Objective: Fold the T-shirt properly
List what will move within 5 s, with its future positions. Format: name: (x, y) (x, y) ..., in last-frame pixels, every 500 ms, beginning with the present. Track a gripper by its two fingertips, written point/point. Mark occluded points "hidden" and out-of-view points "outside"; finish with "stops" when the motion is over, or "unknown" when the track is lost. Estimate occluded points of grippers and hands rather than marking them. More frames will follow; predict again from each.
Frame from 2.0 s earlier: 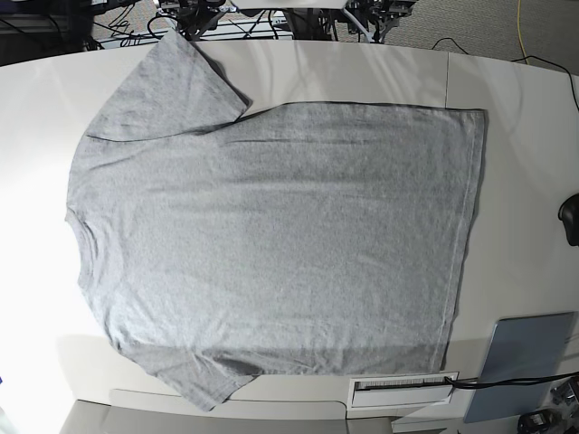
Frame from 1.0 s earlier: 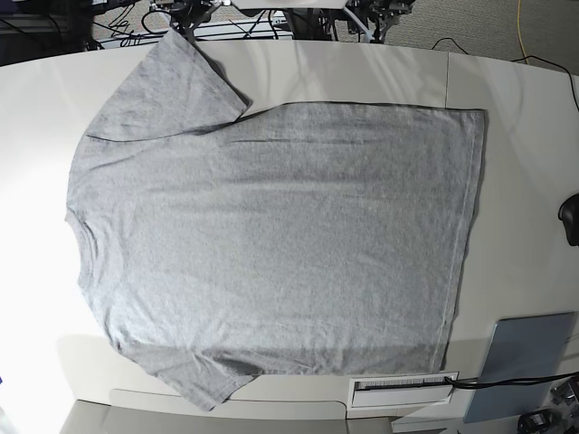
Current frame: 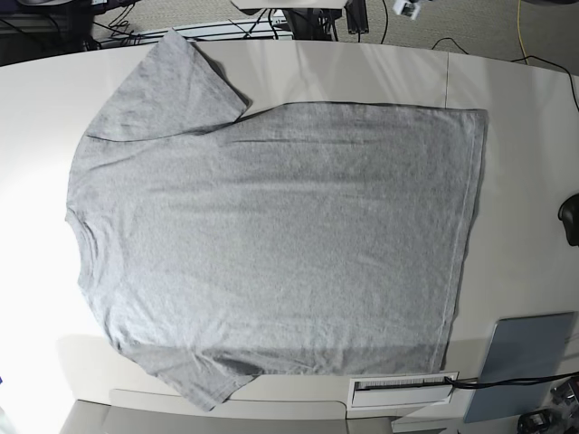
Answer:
robot's left gripper: outside (444, 76)/(420, 51) (452, 129)/(430, 100) (477, 149)/(457, 120) (458, 160)/(447, 139) (446, 136)/(446, 134) (446, 135)/(445, 133) (446, 135)/(445, 133) (446, 136)/(446, 134) (446, 136)/(446, 134) (440, 124)/(439, 123)
robot's right gripper: outside outside/(105, 3) (85, 51)/(64, 67) (87, 59)/(66, 75) (84, 59)/(64, 75) (72, 75)/(59, 97) (95, 73)/(88, 93) (119, 76)/(113, 96) (127, 92)/(120, 112) (143, 109)/(138, 125) (134, 101)/(133, 103)

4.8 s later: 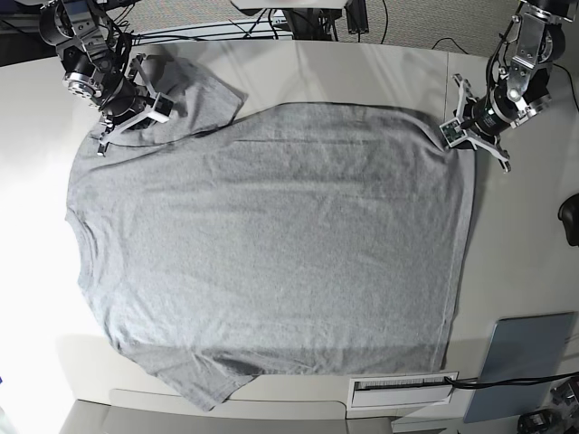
grey T-shirt: (265, 232) (270, 203) (272, 195) (273, 208) (273, 225) (274, 229) (275, 231) stops
robot's left gripper: (442, 134)/(441, 133) (460, 94)/(459, 93) (471, 69)/(470, 67) (484, 121)/(483, 119) (476, 160)/(474, 158) (485, 173)/(484, 172) (486, 176)/(484, 175) (489, 195)/(487, 194) (496, 199)/(479, 187) (498, 201)/(485, 195) (479, 187)/(479, 187)
robot's right gripper: (141, 112)/(140, 114) (109, 84)/(108, 86) (106, 51)/(105, 53) (98, 122)/(97, 123) (100, 167)/(99, 169) (121, 193)/(120, 194) (129, 195)/(128, 196) (127, 193)/(125, 195) (128, 186)/(117, 200) (123, 188)/(105, 199) (121, 175)/(120, 175)

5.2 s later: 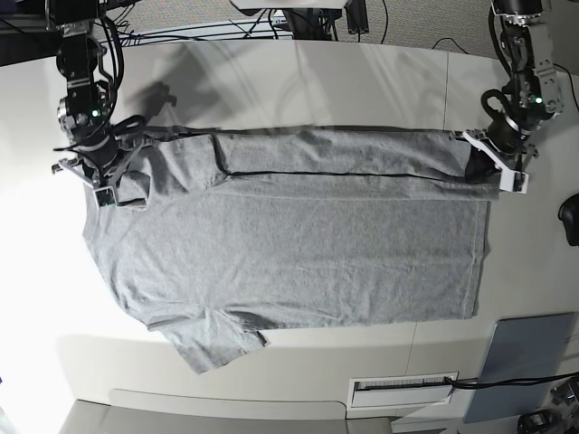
grey T-shirt: (276, 233) (275, 223) (278, 178) (274, 167) (272, 161) stops
robot's left gripper: (471, 184)/(470, 184) (453, 151)/(452, 151) (452, 94)/(452, 94) (448, 83)/(448, 83) (457, 115)/(457, 115) (500, 204)/(474, 198) (486, 258)/(462, 257) (474, 255)/(452, 255) (456, 249)/(455, 249) stops
robot's right gripper: (118, 176)/(118, 176) (118, 147)/(118, 148) (114, 93)/(113, 93) (99, 79)/(98, 79) (87, 107)/(86, 107) (102, 171)/(79, 177) (101, 193)/(77, 198) (101, 191)/(76, 196) (121, 219)/(100, 225) (153, 278)/(133, 281) (147, 258)/(128, 260)

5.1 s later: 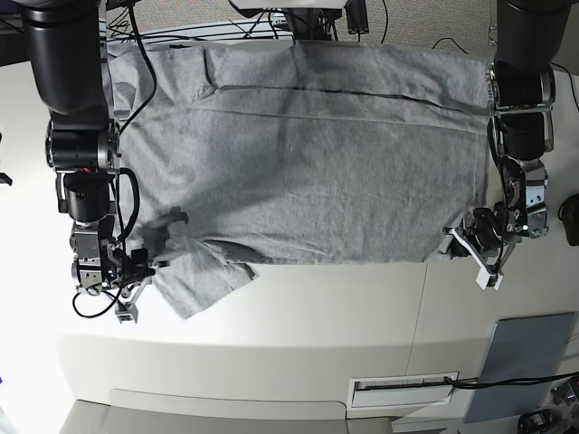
grey T-shirt: (274, 161) (276, 159) (278, 146) (280, 121) (274, 110) (274, 108) (274, 108) (274, 108) (278, 108) (306, 109) (311, 110)
robot's left gripper: (456, 249)/(454, 249) (457, 251)/(456, 251) (464, 244)/(463, 243) (489, 200)/(488, 200) (486, 150)/(485, 149) (487, 149)/(485, 149) (490, 148)/(482, 146) (492, 139)/(472, 135) (470, 126)/(467, 125) (540, 154)/(536, 154) (482, 160)/(477, 158)
robot's right gripper: (146, 255)/(134, 256) (133, 257)/(132, 257) (101, 253)/(100, 254) (80, 181)/(79, 181) (83, 122)/(81, 122) (86, 102)/(85, 103) (94, 93)/(76, 100) (93, 100)/(75, 107) (96, 107)/(77, 113) (98, 115)/(80, 122) (102, 126)/(83, 132)

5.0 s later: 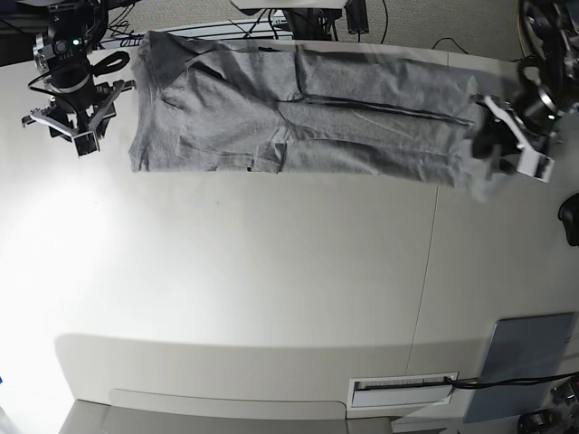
grey T-shirt: (311, 110) (298, 109) (285, 109) stops
robot's left gripper: (482, 160)/(477, 158) (371, 134)/(366, 132) (319, 127)/(315, 125) (290, 135)/(268, 114) (334, 145)/(333, 144) (322, 144)/(322, 143) (262, 186)/(262, 186) (284, 97)/(284, 97) (320, 93)/(296, 68) (317, 85)/(294, 64) (290, 86)/(288, 84)

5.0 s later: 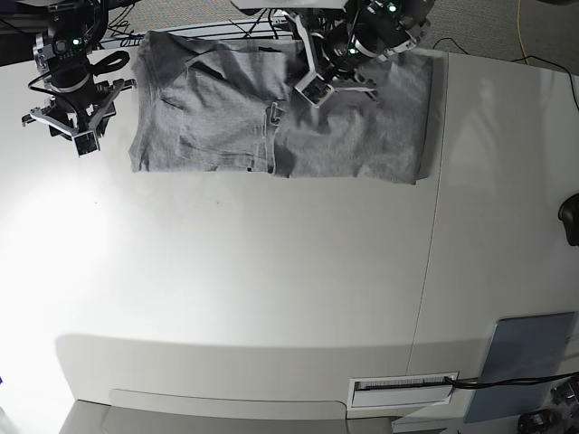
grey T-shirt: (282, 109) (282, 110) (282, 110) (282, 110) (282, 110) (283, 111) (238, 113) (254, 112) (288, 112) (306, 112) (317, 111)
robot's left gripper: (290, 86)/(288, 84) (273, 84)/(255, 62) (361, 167)/(333, 148) (458, 182)/(429, 172) (451, 180)/(423, 169) (451, 179)/(423, 168) (451, 175)/(422, 165) (442, 150)/(416, 140) (415, 126)/(393, 114) (395, 124)/(373, 110) (395, 124)/(373, 110)
robot's right gripper: (101, 125)/(83, 131) (102, 126)/(83, 132) (101, 124)/(74, 133) (135, 88)/(110, 93) (167, 82)/(145, 84) (198, 98)/(175, 101) (147, 108)/(144, 109) (205, 129)/(201, 131) (326, 127)/(322, 130) (363, 115)/(360, 117) (403, 93)/(391, 111)

